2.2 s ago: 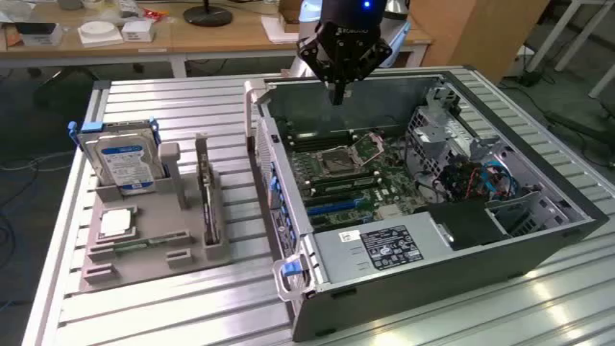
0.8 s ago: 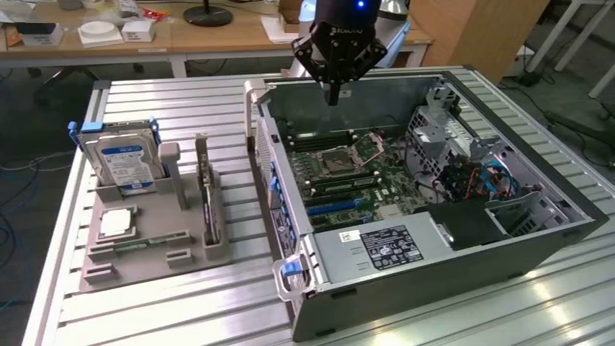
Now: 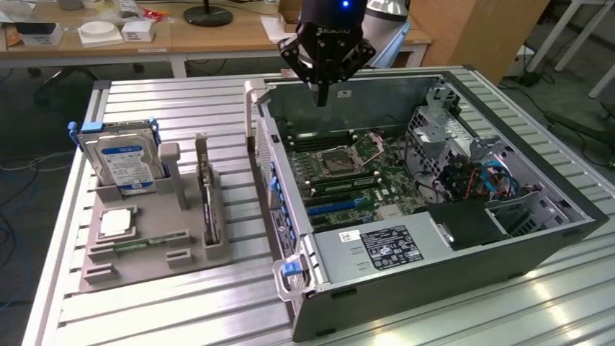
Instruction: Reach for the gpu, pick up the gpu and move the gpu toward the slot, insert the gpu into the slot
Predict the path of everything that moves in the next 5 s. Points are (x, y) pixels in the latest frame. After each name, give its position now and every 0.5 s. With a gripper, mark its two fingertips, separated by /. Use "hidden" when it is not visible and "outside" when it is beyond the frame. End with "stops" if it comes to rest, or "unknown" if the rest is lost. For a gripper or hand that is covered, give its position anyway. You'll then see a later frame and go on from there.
gripper: (318, 104)/(318, 104) (313, 104)/(313, 104) (310, 105)/(309, 105) (307, 105)/(307, 105) (304, 105)/(304, 105) (301, 105)/(301, 105) (298, 106)/(298, 106) (294, 106)/(294, 106) (290, 107)/(290, 107) (286, 107)/(286, 107) (281, 107)/(281, 107)

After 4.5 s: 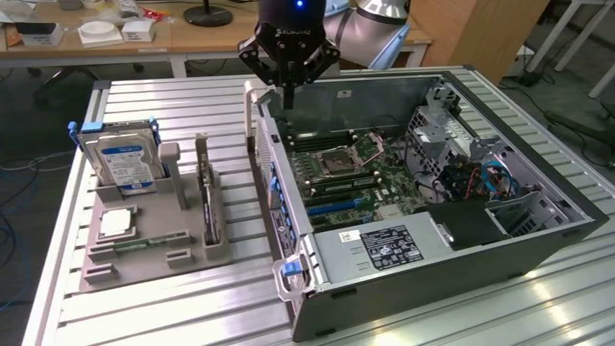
gripper: (286, 107)/(286, 107) (281, 107)/(281, 107) (277, 108)/(277, 108) (273, 108)/(273, 108) (269, 109)/(269, 109) (264, 110)/(264, 110) (259, 110)/(259, 110) (256, 110)/(256, 110) (254, 111)/(254, 111) (251, 111)/(251, 111) (248, 112)/(247, 112)

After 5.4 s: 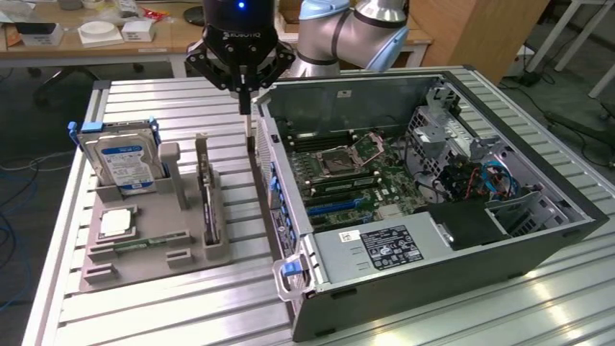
gripper: (244, 112)/(244, 112) (240, 113)/(240, 113) (236, 113)/(236, 113) (231, 114)/(231, 114) (225, 115)/(225, 115) (218, 116)/(218, 116) (211, 117)/(211, 117) (205, 117)/(205, 117) (199, 118)/(199, 118) (193, 119)/(193, 119) (188, 120)/(187, 120)

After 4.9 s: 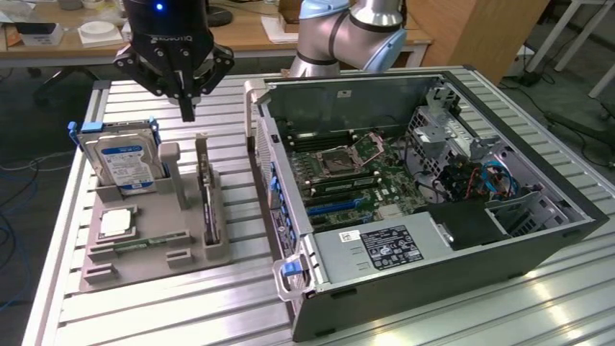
gripper: (189, 120)/(189, 120) (187, 120)/(187, 120) (187, 120)/(187, 120) (187, 120)/(187, 120) (188, 120)/(186, 120) (197, 119)/(176, 120) (201, 118)/(171, 121) (201, 122)/(172, 126) (202, 128)/(173, 132) (204, 134)/(175, 138) (205, 140)/(177, 143)

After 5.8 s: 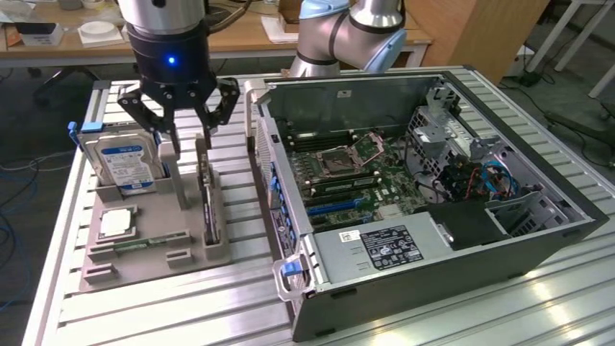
gripper: (207, 147)/(180, 151) (208, 152)/(181, 155) (209, 158)/(182, 162) (210, 164)/(183, 167) (211, 168)/(184, 172) (211, 172)/(185, 176) (212, 177)/(186, 180) (213, 179)/(187, 183) (216, 182)/(186, 187) (217, 188)/(187, 192) (217, 192)/(188, 196)

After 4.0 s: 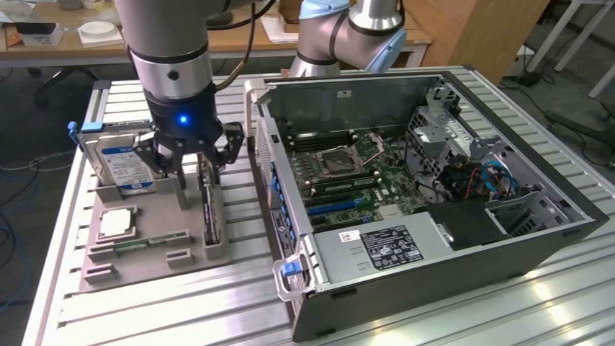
gripper: (216, 182)/(186, 187) (217, 188)/(187, 192) (217, 192)/(188, 196) (218, 194)/(189, 199) (218, 195)/(190, 199) (219, 198)/(190, 203) (219, 201)/(191, 206) stops

